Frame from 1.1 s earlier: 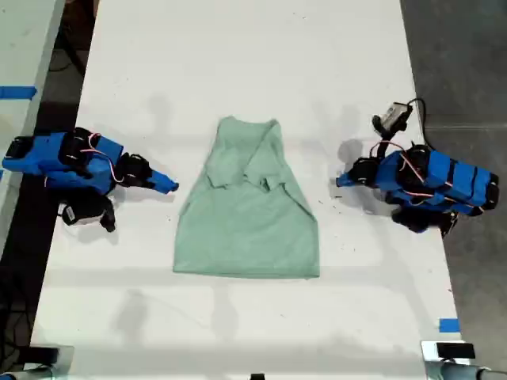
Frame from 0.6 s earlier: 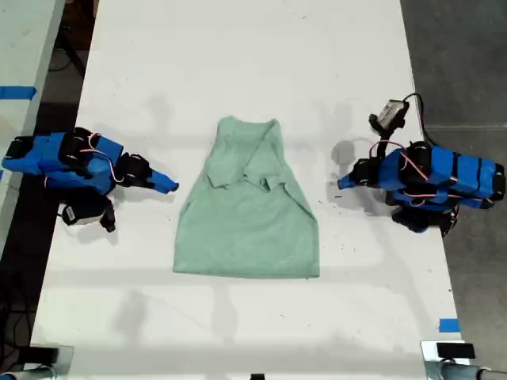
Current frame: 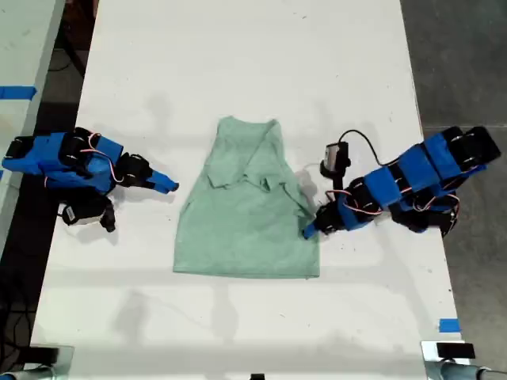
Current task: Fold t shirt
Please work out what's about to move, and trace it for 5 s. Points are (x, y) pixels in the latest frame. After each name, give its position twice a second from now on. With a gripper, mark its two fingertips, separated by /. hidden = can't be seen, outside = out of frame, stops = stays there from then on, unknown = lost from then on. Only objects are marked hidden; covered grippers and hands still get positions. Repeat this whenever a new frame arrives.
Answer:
green t-shirt: (247, 211) (254, 211) (259, 210) (256, 210) (251, 210) stops
robot's right gripper: (327, 230)/(312, 231) (325, 232)/(323, 232) (323, 207)/(322, 207) (272, 218)/(271, 218) (260, 221)/(248, 228) (262, 210)/(255, 216) (324, 191)/(320, 191) (336, 197)/(335, 197) stops

